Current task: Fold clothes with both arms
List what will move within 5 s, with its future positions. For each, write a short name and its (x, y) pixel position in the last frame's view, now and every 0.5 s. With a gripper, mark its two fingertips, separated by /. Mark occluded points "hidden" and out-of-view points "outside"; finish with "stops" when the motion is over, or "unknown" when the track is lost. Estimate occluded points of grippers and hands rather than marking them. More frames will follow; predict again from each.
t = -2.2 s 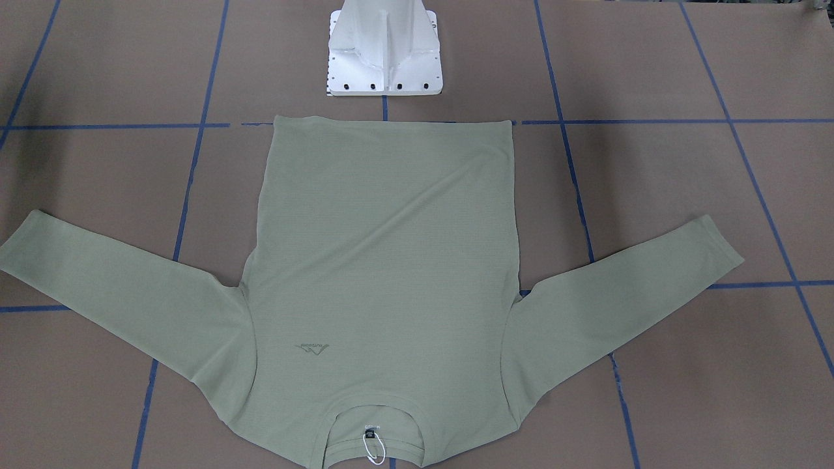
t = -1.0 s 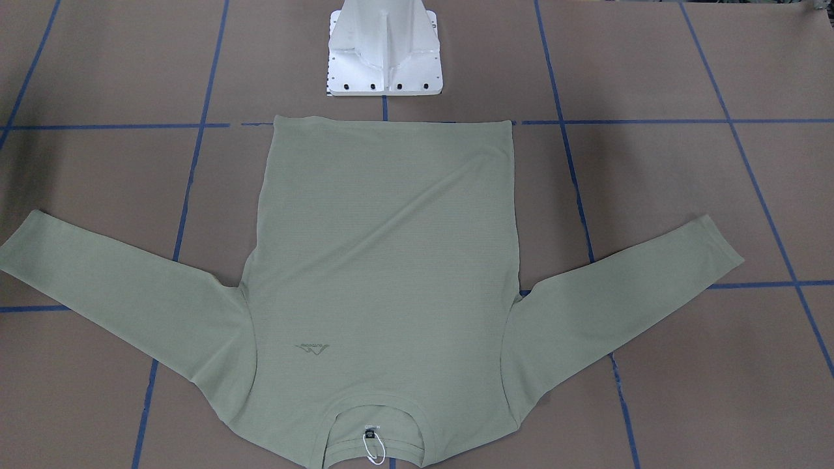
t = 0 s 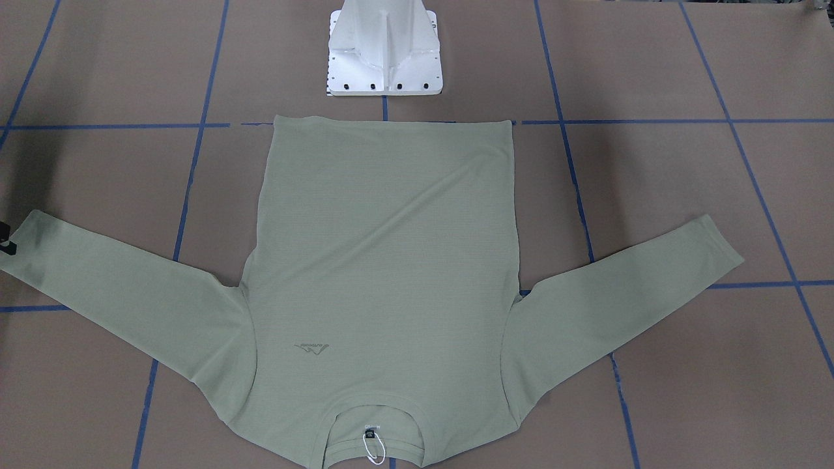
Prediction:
green long-sleeved shirt: (378, 294) (378, 294) (378, 294) (378, 294) (378, 294) (378, 294) (380, 295) (384, 296) (395, 295) (407, 295) (413, 294)
robot's right gripper: (12, 250)/outside (23, 244)/outside (33, 235)/outside (37, 236)/outside (34, 237)/outside (25, 241)/(17, 242) (34, 237)/(33, 238) (71, 256)/(70, 257) (185, 283)/(183, 283) (359, 282)/(358, 282) (432, 277)/(431, 278)

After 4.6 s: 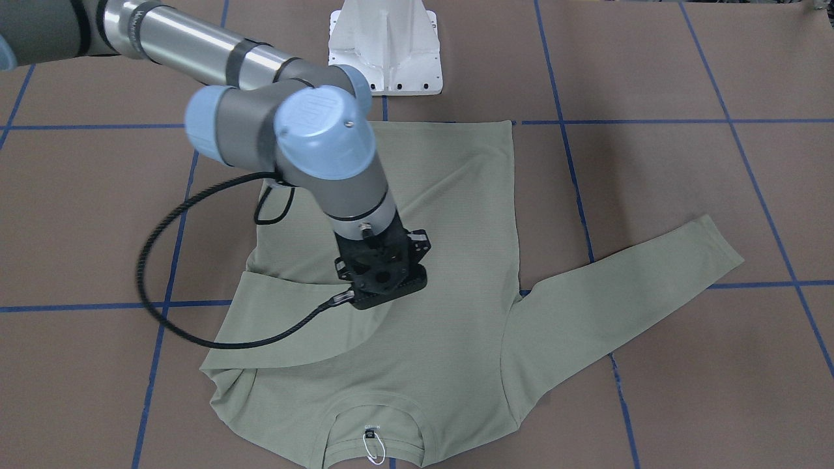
robot's left gripper: outside outside outside outside outside outside (819, 232)/(774, 230) (761, 233)/(723, 238) (746, 234)/(710, 244) (736, 234)/(701, 244) (729, 235)/(697, 243)
robot's right gripper: (392, 282)/(390, 283) (444, 270)/(443, 271) (473, 266)/(472, 266) (489, 264)/(487, 264) (526, 241)/(491, 257) (515, 243)/(464, 258) (423, 251)/(368, 257) (302, 254)/(243, 257) (249, 235)/(187, 241) stops

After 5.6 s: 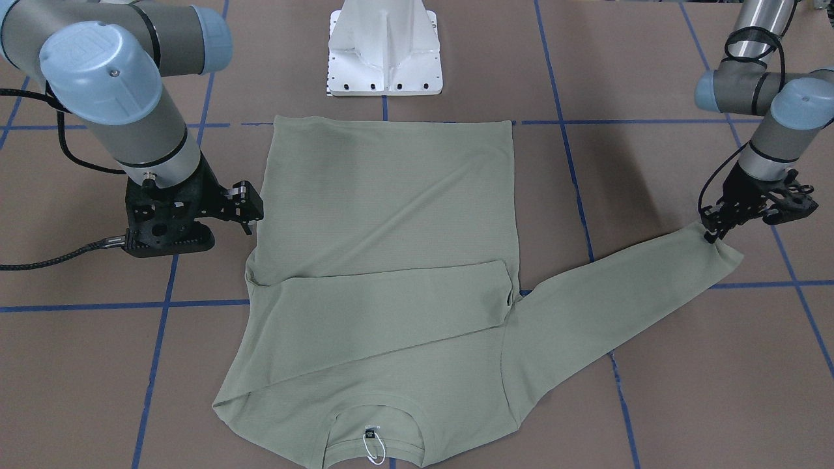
green long-sleeved shirt: (417, 292) (411, 293) (404, 294) (398, 294) (386, 293) stops
robot's left gripper: (715, 239)/(706, 241) (702, 233)/(701, 234) (653, 242)/(652, 242) (569, 270)/(567, 270) (405, 253)/(403, 253) (325, 269)/(323, 269) (283, 263)/(279, 265) (321, 258)/(272, 266) (424, 247)/(373, 250) (542, 203)/(493, 196) (595, 172)/(548, 166)
robot's right gripper: (247, 230)/(186, 236) (242, 226)/(180, 232) (214, 214)/(154, 220) (177, 200)/(116, 206) (134, 201)/(72, 208) (128, 203)/(66, 210) (130, 205)/(68, 211) (141, 205)/(80, 212) (205, 195)/(151, 200) (270, 157)/(225, 158) (288, 121)/(248, 122)

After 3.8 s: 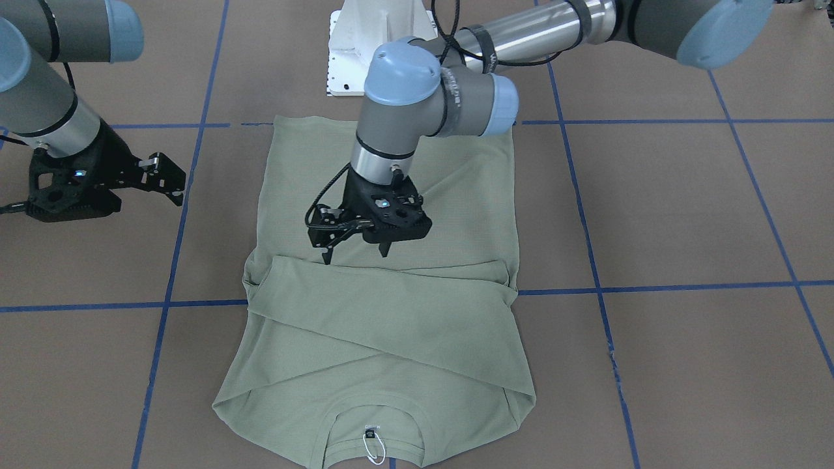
robot's left gripper: (378, 254)/(327, 260) (511, 219)/(462, 215) (583, 179)/(535, 173) (600, 165)/(553, 160) (596, 159)/(550, 152) (595, 158)/(549, 151) (594, 158)/(548, 151) (594, 157)/(548, 151) (594, 158)/(547, 151) (592, 158)/(546, 151) (560, 148)/(518, 146)
robot's right gripper: (178, 201)/(122, 207) (253, 173)/(206, 175) (285, 130)/(243, 131) (290, 119)/(250, 120) (291, 121)/(253, 121) (296, 119)/(263, 119) (295, 121)/(263, 122) (293, 123)/(263, 124) (285, 126)/(271, 126) (280, 124)/(280, 124) (287, 113)/(286, 113)

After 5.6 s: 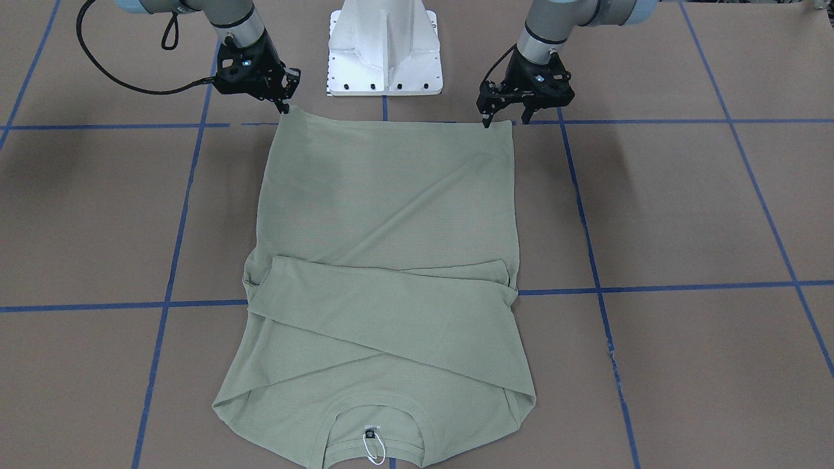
green long-sleeved shirt: (382, 290) (382, 290) (382, 290) (382, 290) (382, 290) (383, 269) (384, 219) (385, 213) (388, 247) (389, 261) (389, 270)
robot's left gripper: (520, 120)/(485, 125) (522, 125)/(489, 131) (521, 127)/(492, 132) (513, 129)/(497, 132) (504, 127)/(503, 127) (506, 94)/(505, 94) (494, 28)/(494, 28) (507, 46)/(506, 46) (535, 130)/(534, 130) (557, 236)/(556, 236) (552, 297)/(551, 297)
robot's right gripper: (286, 113)/(285, 113) (283, 115)/(282, 115) (280, 117)/(279, 117) (279, 118)/(278, 118) (278, 117)/(277, 117) (264, 94)/(263, 94) (253, 36)/(252, 36) (241, 66)/(240, 66) (229, 151)/(228, 151) (239, 269)/(238, 269) (242, 313)/(240, 313)

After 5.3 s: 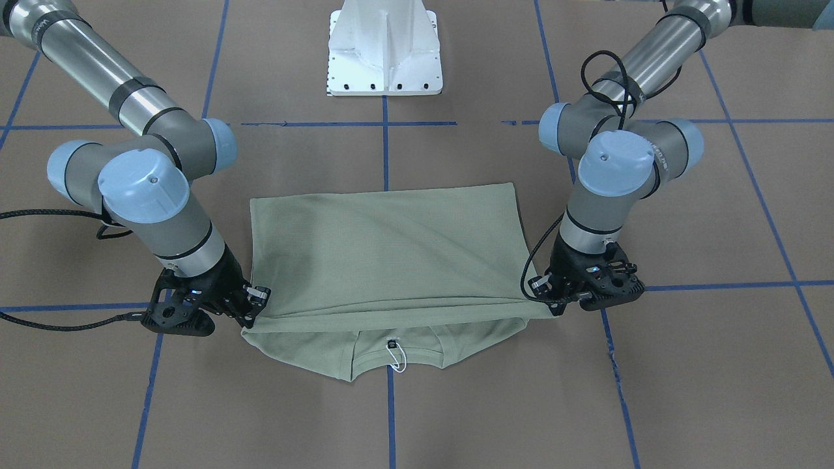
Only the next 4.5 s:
green long-sleeved shirt: (390, 276) (390, 276) (390, 276) (390, 276) (388, 274) (385, 271) (371, 258) (325, 213) (301, 173) (302, 167)
robot's left gripper: (555, 311)/(554, 311) (551, 315)/(549, 315) (565, 297)/(524, 303) (565, 256)/(514, 263) (565, 249)/(514, 255) (565, 248)/(514, 254) (564, 246)/(512, 252) (540, 225)/(488, 227) (509, 194)/(459, 192) (460, 153)/(417, 154)
robot's right gripper: (249, 323)/(248, 323) (255, 331)/(253, 330) (265, 283)/(230, 285) (280, 225)/(238, 226) (283, 218)/(245, 218) (262, 211)/(255, 211) (246, 176)/(245, 176) (234, 100)/(234, 100) (257, 42)/(256, 42) (278, 59)/(250, 58)

